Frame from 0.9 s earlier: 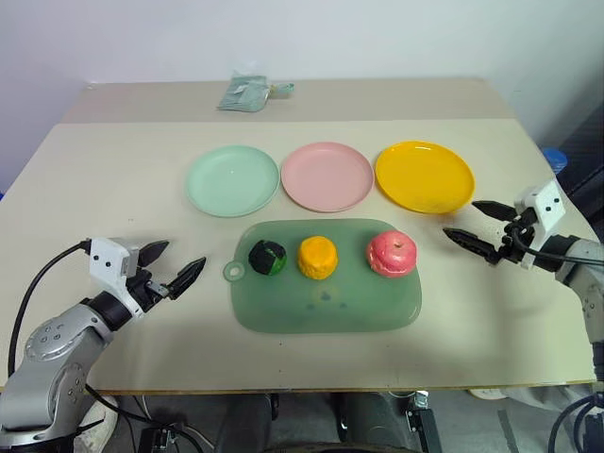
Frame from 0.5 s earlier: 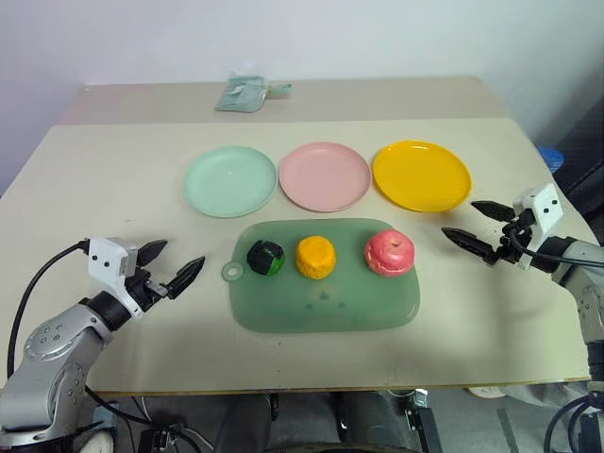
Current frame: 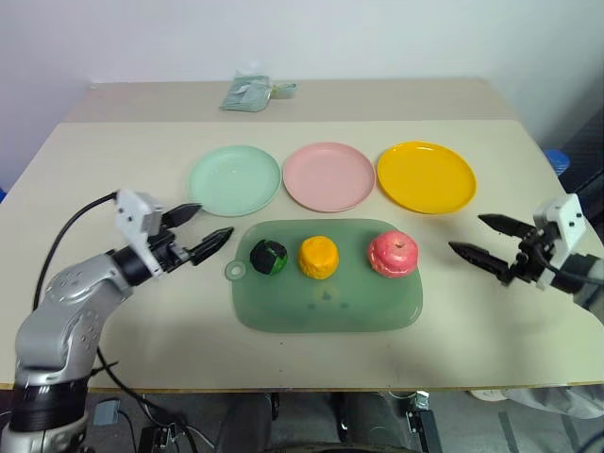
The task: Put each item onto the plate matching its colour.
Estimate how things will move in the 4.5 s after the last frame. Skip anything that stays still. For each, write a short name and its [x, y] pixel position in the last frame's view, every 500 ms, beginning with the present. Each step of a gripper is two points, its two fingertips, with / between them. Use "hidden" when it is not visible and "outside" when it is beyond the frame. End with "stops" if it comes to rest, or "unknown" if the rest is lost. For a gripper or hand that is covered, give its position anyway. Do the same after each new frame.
dark green toy cake: [267, 258] [268, 255] [223, 191] [208, 187] stops
yellow toy cake: [317, 257] [317, 257] [317, 257] [317, 257] [317, 257] [324, 222] [397, 184] [419, 178] [423, 180] hidden
pink toy cake: [391, 253] [391, 253] [391, 253] [391, 253] [391, 253] [391, 253] [391, 253] [381, 245] [361, 216] [326, 181]
left gripper: [202, 206]/[234, 227] [254, 232]/[274, 260] [226, 180]/[238, 199] [184, 152]/[216, 170] [215, 236]/[240, 268] [227, 248]/[252, 281] [234, 242]/[260, 275] [243, 241]/[269, 276] [245, 241]/[272, 276] [201, 236]/[235, 261]
right gripper: [478, 216]/[448, 243] [453, 246]/[428, 280] [433, 227]/[407, 265] [385, 226]/[363, 269] [330, 226]/[308, 264] [330, 202]/[309, 231] [400, 165]/[375, 181] [401, 189]/[380, 210] [377, 204]/[359, 230] [357, 152]/[331, 178]

